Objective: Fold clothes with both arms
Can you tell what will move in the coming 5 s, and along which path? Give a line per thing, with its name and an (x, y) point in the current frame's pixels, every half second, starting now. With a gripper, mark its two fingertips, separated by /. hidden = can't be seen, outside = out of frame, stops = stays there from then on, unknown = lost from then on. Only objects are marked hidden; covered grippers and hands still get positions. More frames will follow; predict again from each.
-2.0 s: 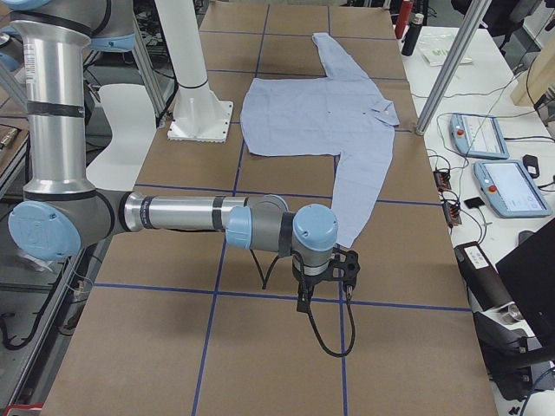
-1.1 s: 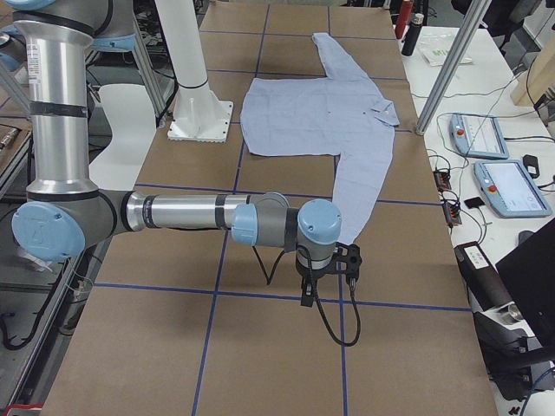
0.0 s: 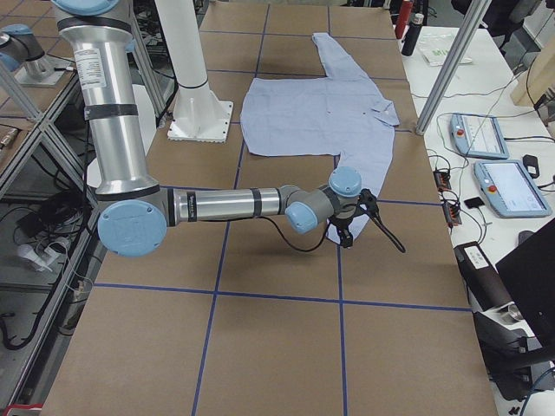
robot's right gripper: (333, 221)/(343, 244) (333, 222)/(341, 244) (331, 221)/(337, 242) (330, 223)/(335, 241) (330, 224)/(335, 242) (333, 224)/(337, 243) (332, 227)/(336, 243) (333, 229)/(336, 240) (340, 225)/(340, 226) (350, 185)/(350, 186) (365, 127)/(365, 128)

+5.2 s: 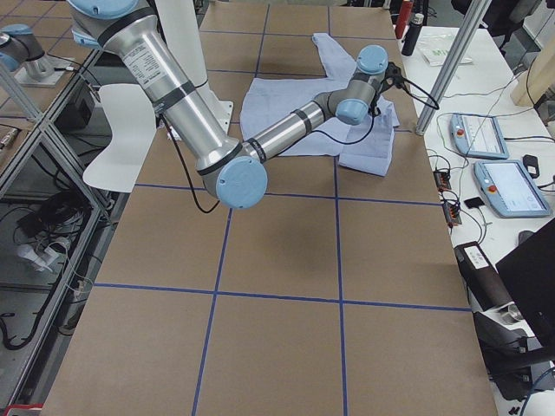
robot's left gripper: outside outside outside outside outside outside outside outside outside outside (328, 1)/(330, 8)
robot's right gripper: (366, 109)/(367, 110) (364, 83)/(365, 84) (358, 86)/(359, 87) (352, 89)/(353, 89) (345, 86)/(349, 90) (341, 82)/(351, 93) (348, 92)/(357, 103) (345, 96)/(350, 108) (345, 87)/(348, 101) (349, 83)/(351, 97) (350, 75)/(350, 89)

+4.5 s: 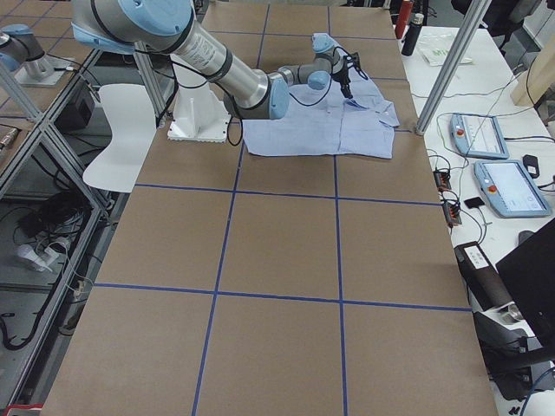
robot's left gripper: outside outside/(330, 6) (322, 16)/(325, 23) (320, 26)/(323, 32) (318, 32)/(320, 38) (318, 33)/(320, 38) (317, 33)/(319, 38) (318, 34)/(319, 38) (320, 37)/(320, 37) (328, 33)/(328, 33) (348, 22)/(348, 22)
robot's right gripper: (349, 84)/(351, 98) (350, 75)/(350, 89) (346, 88)/(347, 101) (344, 102)/(347, 116) (345, 104)/(347, 118) (345, 104)/(348, 118) (345, 104)/(348, 118) (346, 104)/(349, 119) (347, 105)/(350, 119) (347, 116)/(350, 130) (349, 130)/(351, 145)

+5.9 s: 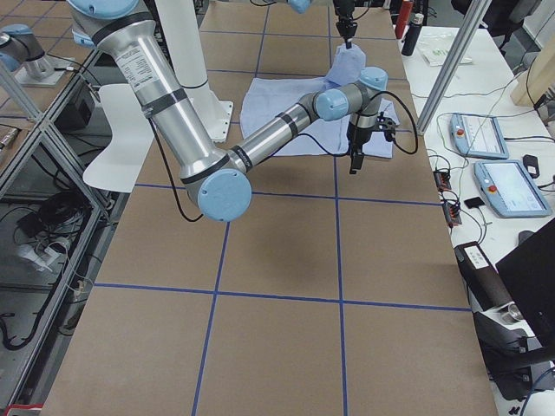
robot's left gripper: (349, 48)/(349, 49) (350, 68)/(350, 68) (335, 94)/(335, 94) (313, 120)/(314, 120) (308, 119)/(314, 121) (328, 103)/(335, 105) (354, 87)/(360, 92) (367, 79)/(373, 86) (372, 75)/(377, 83) (365, 83)/(369, 92) (364, 86)/(367, 93)
robot's right gripper: (350, 156)/(352, 173) (348, 163)/(351, 180) (348, 164)/(351, 181) (347, 162)/(350, 180) (342, 165)/(346, 184) (343, 160)/(346, 180) (344, 153)/(346, 173) stops

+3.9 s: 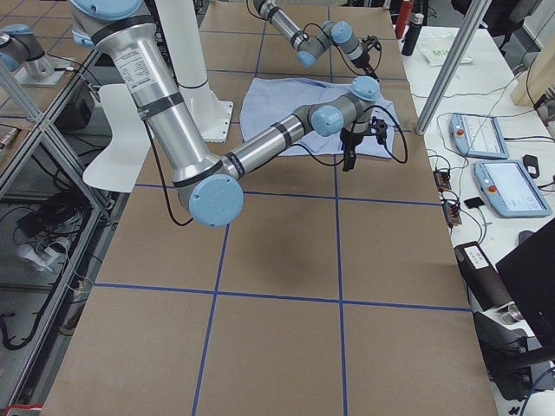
robot's left gripper: (372, 75)/(377, 82) (366, 82)/(371, 90) (363, 86)/(367, 93) (365, 87)/(367, 92) (365, 87)/(367, 92) (365, 88)/(367, 92) (364, 89)/(365, 93) (364, 91)/(364, 92) (366, 88)/(366, 89) (371, 78)/(371, 78) (369, 72)/(369, 72)

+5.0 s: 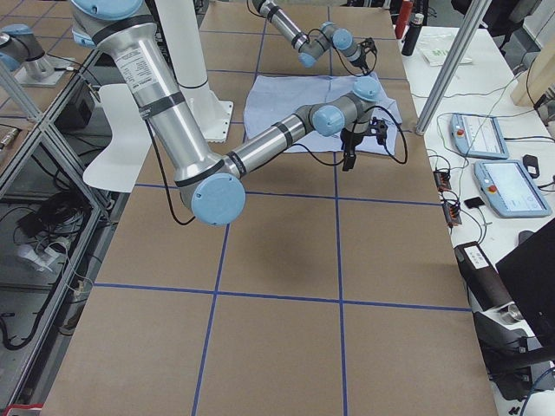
robot's left gripper: (369, 72)/(369, 72) (368, 71)/(369, 72) (369, 60)/(372, 71) (358, 55)/(360, 66) (324, 49)/(325, 56) (300, 40)/(301, 42) (289, 51)/(290, 52) (285, 56)/(287, 57) stops
robot's right gripper: (344, 151)/(345, 170) (344, 151)/(345, 170) (343, 150)/(345, 169) (338, 143)/(340, 163) (317, 140)/(317, 160) (288, 135)/(286, 153) (268, 134)/(267, 151) (265, 136)/(263, 151) (261, 138)/(259, 153) (259, 143)/(257, 155) (258, 146)/(256, 155)

